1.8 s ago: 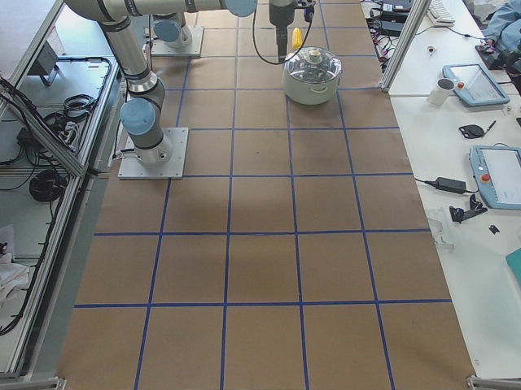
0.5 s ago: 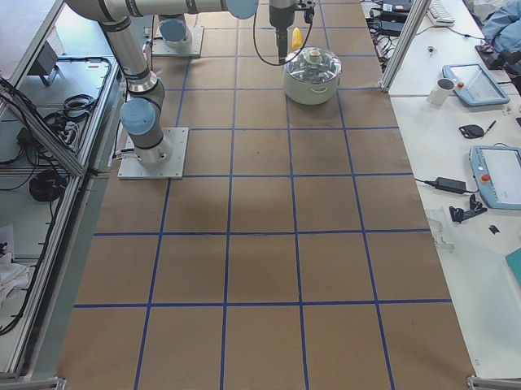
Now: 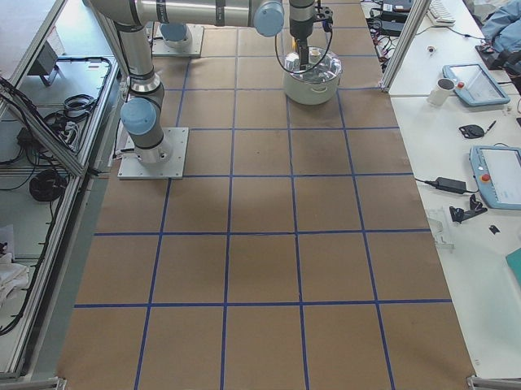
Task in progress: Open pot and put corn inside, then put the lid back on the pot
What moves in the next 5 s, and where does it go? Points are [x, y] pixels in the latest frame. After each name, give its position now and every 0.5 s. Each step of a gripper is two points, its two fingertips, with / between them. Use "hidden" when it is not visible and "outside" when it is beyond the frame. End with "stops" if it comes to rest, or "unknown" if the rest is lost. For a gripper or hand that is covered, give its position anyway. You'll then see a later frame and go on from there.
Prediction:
glass pot lid: [313, 64] [313, 64] [313, 64] [313, 64] [312, 64] [307, 59] [302, 54] [296, 51] [288, 52] [280, 53] [277, 53]
yellow corn cob: [296, 38] [296, 38] [296, 38] [296, 38] [296, 38] hidden hidden hidden hidden [317, 19] [316, 34]
robot's left gripper: [306, 2]/[294, 9] [307, 18]/[292, 22] [306, 30]/[291, 31] [306, 36]/[290, 36] [307, 40]/[291, 40] [305, 43]/[290, 42] [300, 40]/[293, 40] [304, 25]/[297, 26] [308, 5]/[302, 7] [315, 13]/[309, 17] [318, 41]/[312, 45]
robot's right gripper: [297, 52]/[301, 69] [316, 49]/[318, 63] [319, 50]/[321, 64] [317, 51]/[319, 64] [316, 55]/[317, 65] [317, 53]/[319, 61] [316, 40]/[318, 48] [294, 39]/[296, 47] [283, 40]/[284, 48] stops

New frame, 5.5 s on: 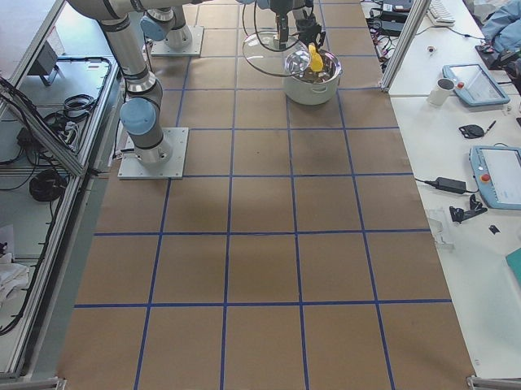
glass pot lid: [277, 53] [277, 54] [277, 54] [288, 56] [299, 56] [305, 54] [309, 57] [311, 59] [312, 61] stops
yellow corn cob: [315, 58] [313, 65] [311, 73] stops
robot's left gripper: [318, 60]/[311, 63] [318, 65]/[309, 69] [325, 52]/[307, 62] [323, 24]/[307, 35] [320, 2]/[310, 13] outside/[307, 4] outside/[293, 0] outside/[284, 3] stops
robot's right gripper: [282, 41]/[283, 50] [282, 42]/[284, 51] [282, 43]/[284, 51] [287, 43]/[288, 51] [304, 46]/[304, 54] [311, 43]/[310, 51] [313, 48]/[313, 56] [314, 50]/[315, 57] [316, 52]/[317, 59] stops

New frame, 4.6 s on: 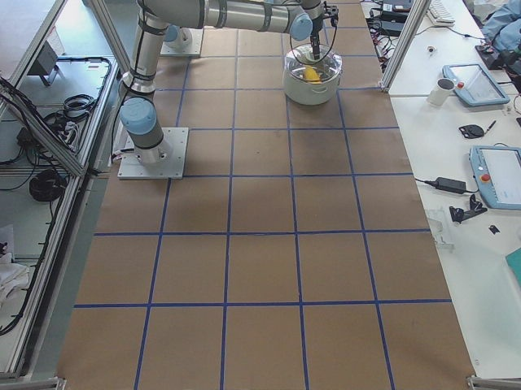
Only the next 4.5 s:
robot's right gripper: [317, 54]/[317, 61] [316, 55]/[317, 62] [316, 56]/[317, 63] [316, 57]/[317, 64] [316, 56]/[317, 64] [317, 46]/[319, 59] [305, 46]/[307, 61] [275, 40]/[276, 54] stops

